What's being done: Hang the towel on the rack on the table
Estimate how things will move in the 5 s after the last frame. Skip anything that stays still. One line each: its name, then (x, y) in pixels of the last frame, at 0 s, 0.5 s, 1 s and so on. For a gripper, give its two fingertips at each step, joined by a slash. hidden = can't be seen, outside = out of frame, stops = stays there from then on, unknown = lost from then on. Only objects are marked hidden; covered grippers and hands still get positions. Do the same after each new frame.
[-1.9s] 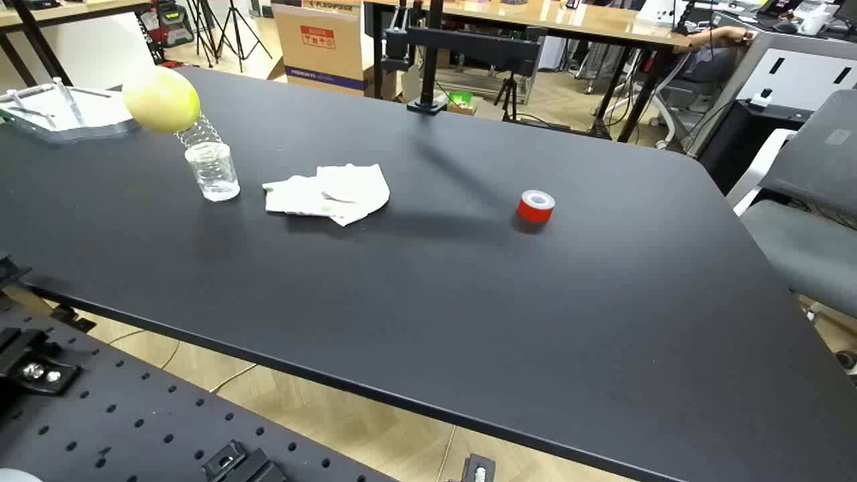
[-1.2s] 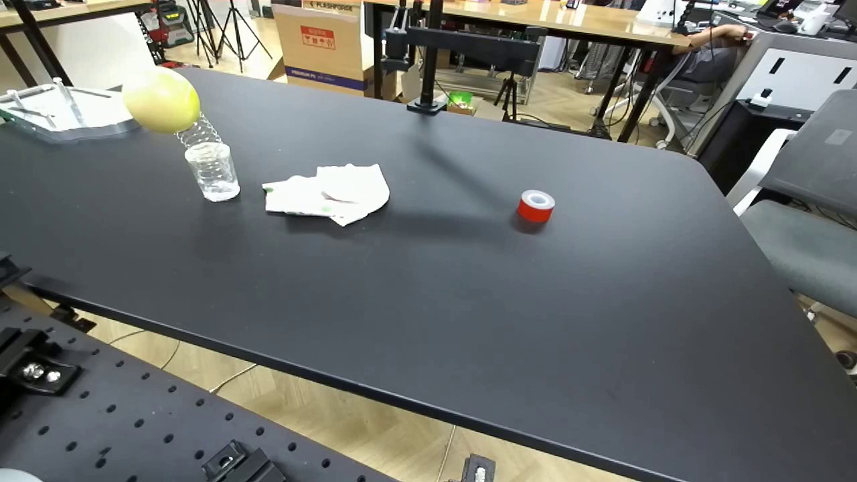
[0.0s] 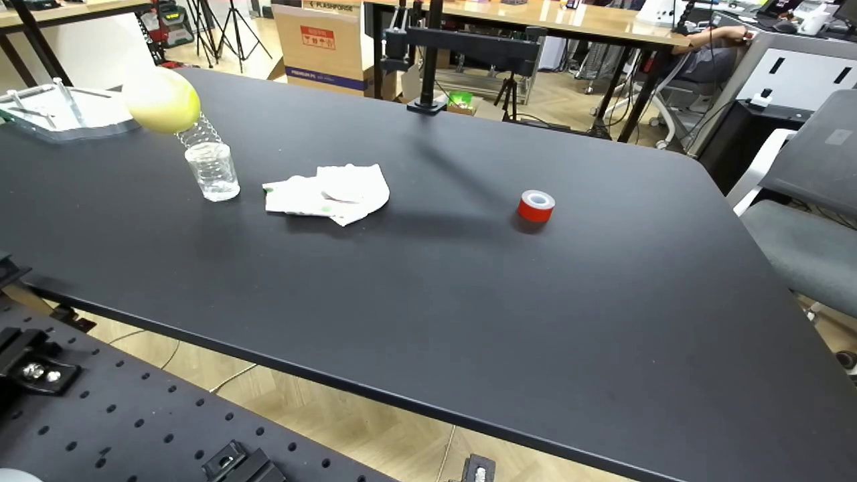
white patterned towel: (332, 194) (332, 194) (332, 194) (332, 194) (332, 194) (332, 194) (332, 194) (332, 194) (332, 194) (332, 194) (322, 180)
gripper: outside outside outside (384, 65)/(336, 54) (352, 89)/(308, 77) (353, 92)/(313, 74) (353, 134)/(323, 107) (341, 170)/(316, 142) (353, 195)/(328, 166) (357, 202)/(338, 180) (351, 197)/(345, 190)

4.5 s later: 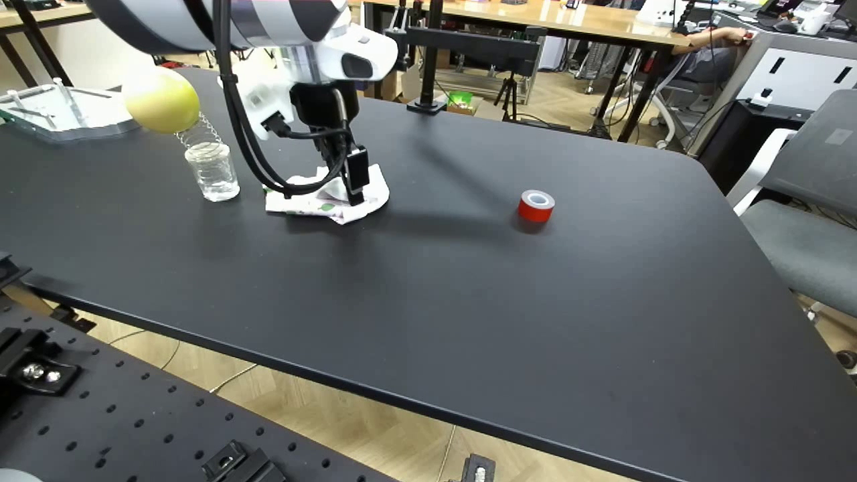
white patterned towel: (332, 194) (322, 179) (311, 163) (305, 135) (307, 81) (310, 27) hidden (406, 9) (440, 20) (445, 37) (428, 43)
gripper: (357, 202)/(339, 181) (350, 196)/(345, 190) (326, 163)/(325, 161) (304, 96)/(303, 95) outside outside outside outside outside outside outside

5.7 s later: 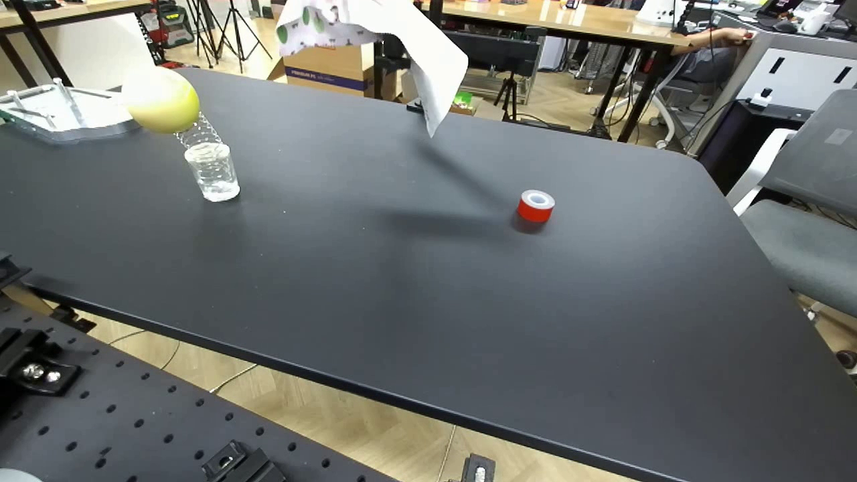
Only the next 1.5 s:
white patterned towel: (386, 37) (360, 46) (395, 73) (394, 72)
gripper: outside (318, 20)/(309, 18) (328, 11)/(296, 6) (328, 1)/outside

